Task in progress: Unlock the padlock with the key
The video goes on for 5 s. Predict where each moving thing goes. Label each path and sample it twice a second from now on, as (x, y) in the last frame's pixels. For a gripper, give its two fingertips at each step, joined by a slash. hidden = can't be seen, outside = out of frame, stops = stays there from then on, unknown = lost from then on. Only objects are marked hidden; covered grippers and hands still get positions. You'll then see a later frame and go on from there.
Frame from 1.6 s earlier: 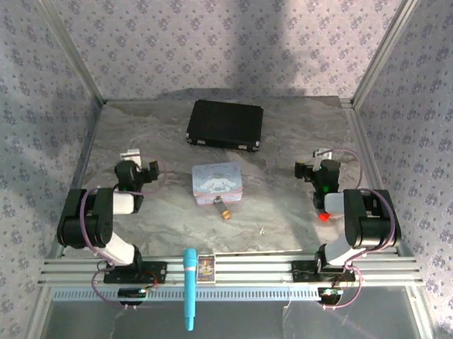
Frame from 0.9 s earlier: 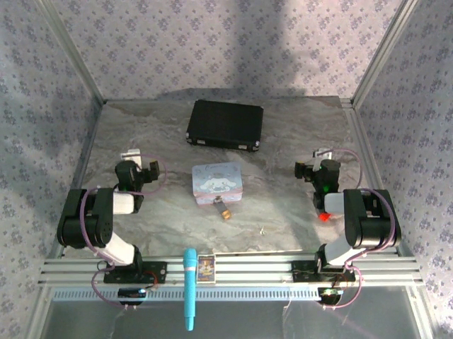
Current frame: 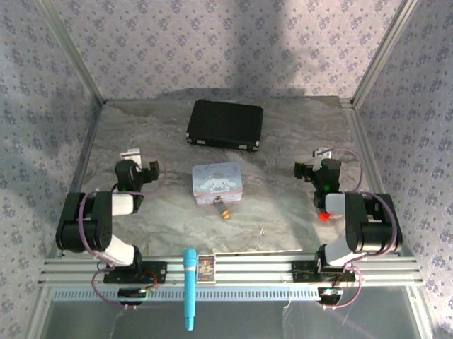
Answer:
small silver key: (262, 230) (262, 230) (262, 230) hidden hidden hidden hidden hidden hidden (239, 203) (239, 203)
robot's left gripper: (127, 165)/(151, 162) (119, 159)/(139, 147) (179, 181)/(199, 173) (199, 195)/(220, 190) (196, 196)/(217, 189) (193, 197)/(214, 190) (193, 198)/(214, 191) (205, 195)/(219, 186) (231, 194)/(239, 184) (245, 198)/(250, 192) (247, 195)/(247, 194)
robot's right gripper: (301, 163)/(325, 163) (302, 147)/(325, 152) (262, 188)/(284, 188) (256, 226)/(271, 225) (261, 231)/(270, 230) (260, 233)/(267, 232) (266, 233)/(267, 233) (269, 224)/(270, 224) (248, 213)/(248, 212) (243, 211)/(243, 210) (244, 207)/(244, 206)

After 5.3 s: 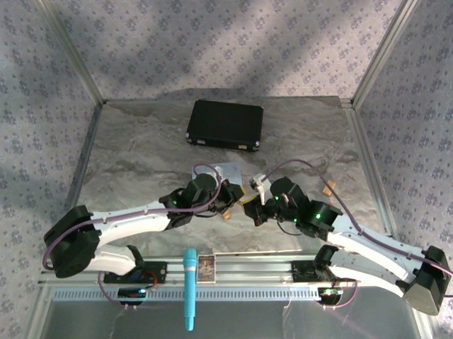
small silver key: (240, 202) (243, 201) (243, 202) (239, 188) (230, 183) (229, 182) (231, 185) (239, 191) (249, 197) (251, 199) (252, 200)
robot's left gripper: (244, 192)/(244, 192) (242, 190)/(243, 190) (243, 191)/(244, 191) (233, 177)/(233, 177) (232, 170)/(232, 170) (232, 169)/(232, 169) (230, 173)/(232, 171) (211, 186)/(227, 179) (208, 210)/(224, 205) (211, 212)/(224, 207) (214, 211)/(226, 206)
robot's right gripper: (243, 205)/(243, 205) (247, 207)/(247, 207) (247, 207)/(248, 207) (243, 188)/(255, 187) (233, 183)/(235, 182) (232, 182)/(233, 182) (234, 185)/(234, 185) (246, 189)/(246, 189) (253, 197)/(253, 197) (254, 199)/(254, 199) (256, 202)/(256, 202)

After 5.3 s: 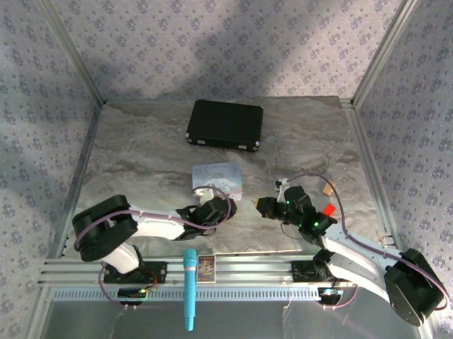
blue and pink tin box: (217, 183) (218, 182) (218, 182) (217, 181) (216, 180) (214, 178) (213, 177) (211, 175) (210, 173) (209, 171) (209, 169)
brass padlock: hidden hidden hidden hidden hidden (222, 203) (221, 202) (220, 200) (219, 197) (219, 194) (220, 191)
small silver key: (253, 201) (247, 205) (241, 210) (236, 210) (232, 208) (228, 206) (226, 204) (225, 202) (224, 198) (223, 194) (224, 191)
robot's left gripper: (221, 209)/(232, 204) (225, 208)/(229, 207) (228, 208)/(230, 207) (223, 205)/(225, 203) (221, 202)/(222, 200) (220, 201)/(222, 199) (219, 198)/(221, 196) (219, 196)/(221, 194) (217, 193)/(218, 191) (216, 190)/(217, 188) (219, 186)/(220, 184)
robot's right gripper: (256, 203)/(256, 203) (257, 205)/(257, 205) (247, 210)/(247, 210) (236, 210)/(236, 210) (233, 211)/(233, 211) (230, 208)/(230, 208) (229, 206)/(229, 206) (228, 204)/(228, 204) (226, 201)/(226, 201) (226, 196)/(226, 196) (227, 192)/(227, 192)

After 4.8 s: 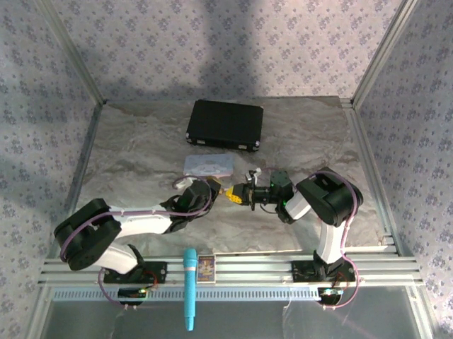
blue and pink tin box: (209, 169) (210, 169) (210, 169) (217, 170) (219, 172) (219, 172) (219, 172) (220, 173) (221, 174) stops
brass padlock: (219, 191) (221, 191) (222, 191) (226, 193) (228, 195) (227, 195) (228, 196) (228, 197) stops
small silver key: (224, 191) (224, 191) (225, 191) (230, 194) (233, 196) (232, 197) (232, 198) (232, 199) (232, 200) stops
robot's left gripper: (218, 187)/(219, 184) (220, 186)/(221, 184) (221, 187)/(222, 185) (226, 189)/(227, 187) (227, 191)/(228, 189) (227, 192)/(228, 189) (225, 192)/(226, 189) (227, 194)/(228, 192) (228, 195)/(228, 193) stops
robot's right gripper: (226, 193)/(226, 193) (226, 191)/(226, 191) (227, 190)/(228, 195) (232, 193)/(233, 195) (235, 196)/(236, 199) (235, 200)/(235, 201) (232, 199)/(232, 199) (231, 199)/(232, 201) (233, 201)/(233, 201) (231, 200)/(231, 201) (239, 201)/(256, 208)

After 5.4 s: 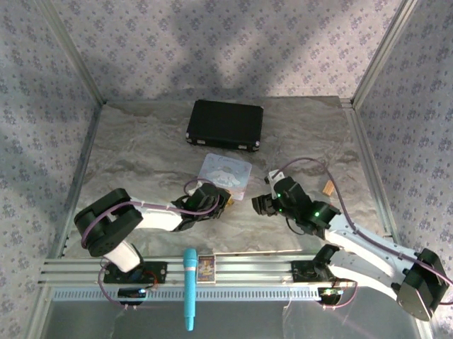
blue and pink tin box: (224, 176) (224, 177) (224, 177) (224, 177) (224, 177) (224, 178) (224, 178) (225, 179) (221, 178) (216, 178) (214, 178)
brass padlock: (230, 201) hidden hidden (228, 203) (228, 202) (228, 204) (228, 206) (228, 208) (224, 212) hidden hidden
small silver key: (234, 203) hidden hidden hidden hidden (231, 208) (231, 210) (231, 212) (225, 217) hidden hidden
robot's left gripper: (228, 199)/(229, 196) (228, 199)/(229, 197) (228, 199)/(229, 197) (228, 199)/(229, 197) (228, 199)/(229, 196) (227, 200)/(229, 198) (226, 203)/(227, 201) (228, 205)/(230, 203) (222, 206)/(225, 205) (211, 207)/(214, 207) (201, 212)/(208, 212)
robot's right gripper: (255, 199)/(271, 193) (240, 214)/(246, 205) (233, 212)/(238, 203) (233, 206)/(235, 202) (234, 204)/(234, 203) (233, 206)/(235, 204) (242, 198)/(257, 194) (242, 183)/(256, 184) (239, 178)/(248, 178) (235, 176)/(242, 176) (235, 175)/(241, 175)

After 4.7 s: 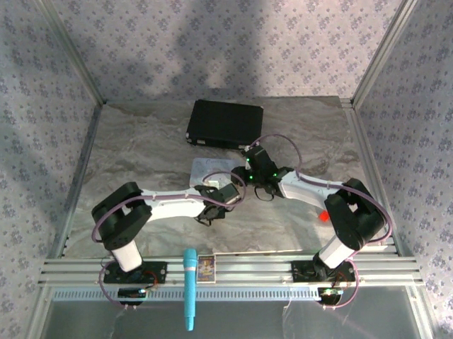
blue and pink tin box: (214, 178) (215, 178) (215, 178) (216, 179) (217, 179) (217, 179) (217, 179) (219, 181) (221, 183) (223, 183) (227, 182)
robot's left gripper: (207, 210)/(212, 210) (202, 211)/(208, 212) (206, 215)/(212, 217) (205, 206)/(227, 210) (170, 187)/(196, 182) (162, 203)/(186, 194) (161, 206)/(183, 195) (162, 206)/(184, 196) (164, 198)/(188, 192) (177, 180)/(202, 188) (201, 184)/(219, 202)
robot's right gripper: (235, 175)/(241, 176) (235, 175)/(242, 175) (235, 175)/(242, 175) (240, 176)/(257, 176) (233, 183)/(257, 181) (204, 212)/(218, 207) (203, 213)/(217, 209) (213, 214)/(223, 212) (220, 215)/(232, 213) (232, 216)/(240, 215) (236, 214)/(242, 214)

